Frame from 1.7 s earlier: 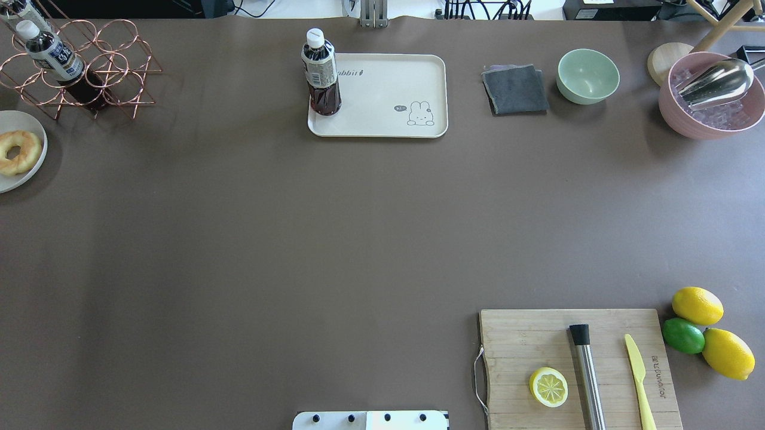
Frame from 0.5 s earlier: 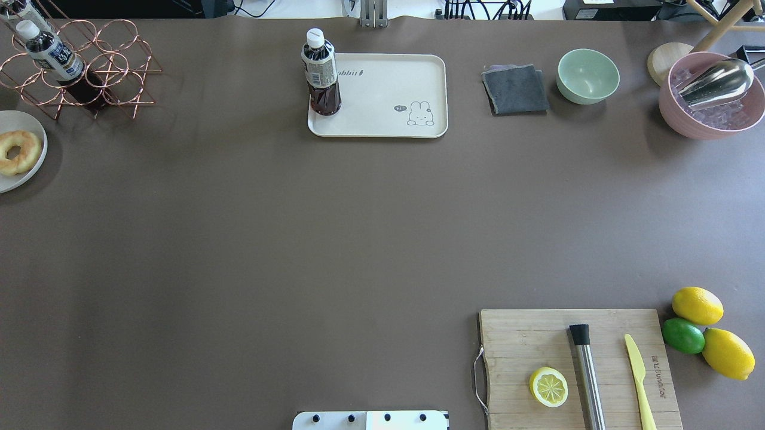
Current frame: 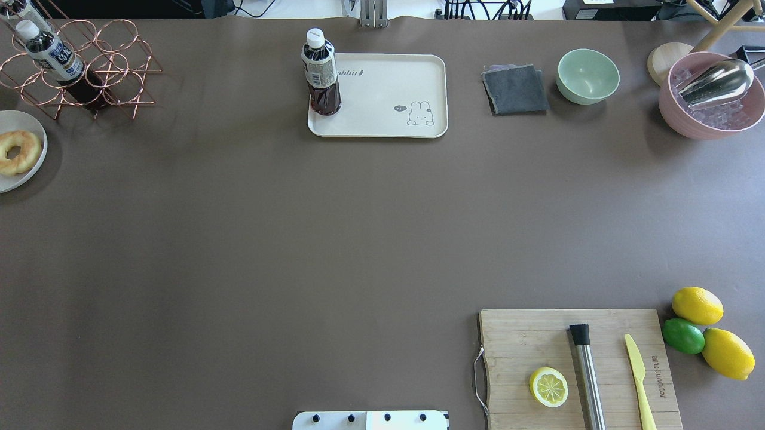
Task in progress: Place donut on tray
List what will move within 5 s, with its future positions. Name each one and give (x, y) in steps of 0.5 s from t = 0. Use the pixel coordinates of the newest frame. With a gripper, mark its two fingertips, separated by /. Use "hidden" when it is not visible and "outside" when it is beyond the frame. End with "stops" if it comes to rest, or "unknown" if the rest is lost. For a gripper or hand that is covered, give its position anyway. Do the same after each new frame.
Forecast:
golden ring donut: (16, 153) (16, 153) (16, 153) (16, 153) (16, 153) (16, 153) (16, 153) (16, 153) (16, 153) (3, 169) (6, 155)
round white plate: (1, 152) (1, 152) (1, 152) (1, 152) (1, 152) (1, 152) (1, 152) (2, 153) (2, 153) (0, 168) (0, 153)

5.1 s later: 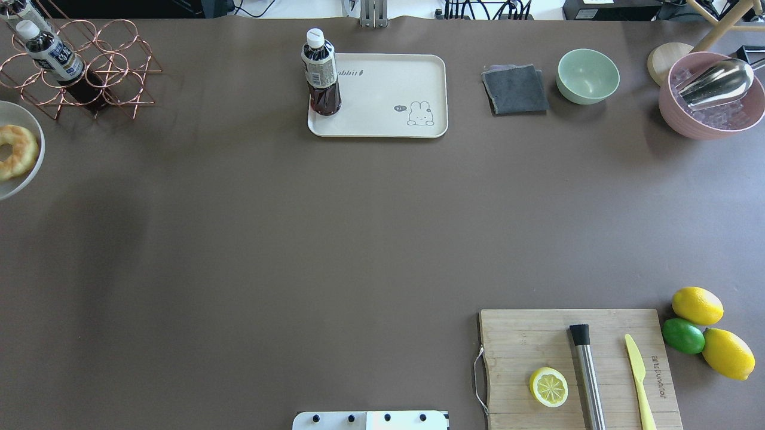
golden ring donut: (7, 152) (111, 157) (214, 163) (315, 169) (362, 182) (406, 195) (416, 203) (417, 204) (416, 202) (414, 203) (417, 195)
round white plate: (0, 150) (103, 158) (206, 166) (306, 174) (354, 187) (400, 201) (410, 209) (411, 210) (410, 209) (406, 210) (409, 203)
robot's left gripper: outside (16, 145)/(17, 145) (114, 168)/(115, 167) (246, 183)/(248, 183) (319, 205)/(321, 204) (347, 219)/(349, 218) (349, 223)/(351, 223) (349, 223)/(351, 223) (349, 223)/(350, 222) (345, 222)/(347, 222) (271, 184)/(313, 178)
robot's right gripper: outside outside (677, 154)/(719, 164) (560, 173)/(604, 194) (460, 211)/(510, 233) (436, 240)/(481, 262) (442, 240)/(472, 260) (446, 245)/(465, 258) (449, 249)/(455, 254) (451, 251)/(453, 252) (454, 246)/(455, 248)

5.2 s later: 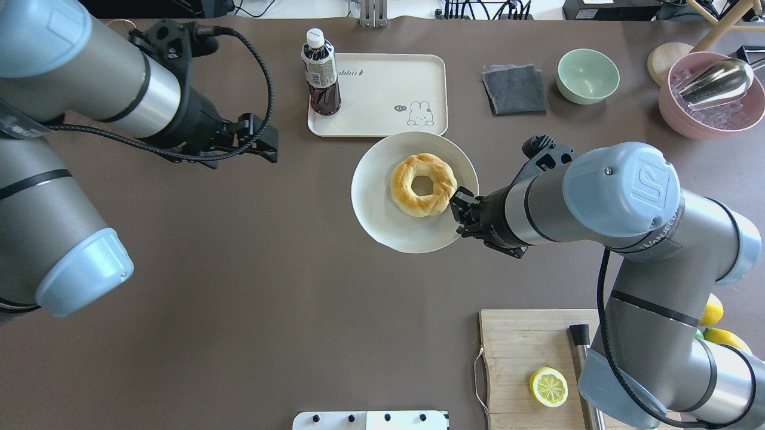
golden ring donut: (423, 185) (437, 115) (438, 106) (412, 75) (401, 81) (398, 90) stops
round white plate: (415, 192) (430, 115) (432, 106) (407, 74) (400, 80) (399, 88) stops
robot's left gripper: (215, 160)/(269, 155) (152, 144)/(205, 145) (138, 142)/(191, 142) (135, 142)/(188, 143) (122, 139)/(175, 142) (1, 115)/(51, 128) outside outside outside outside outside
robot's right gripper: (460, 232)/(462, 233) (464, 156)/(465, 157) (430, 106)/(431, 107) (414, 108)/(420, 117) (430, 81)/(453, 109) (550, 80)/(592, 102) (747, 120)/outside outside outside stops

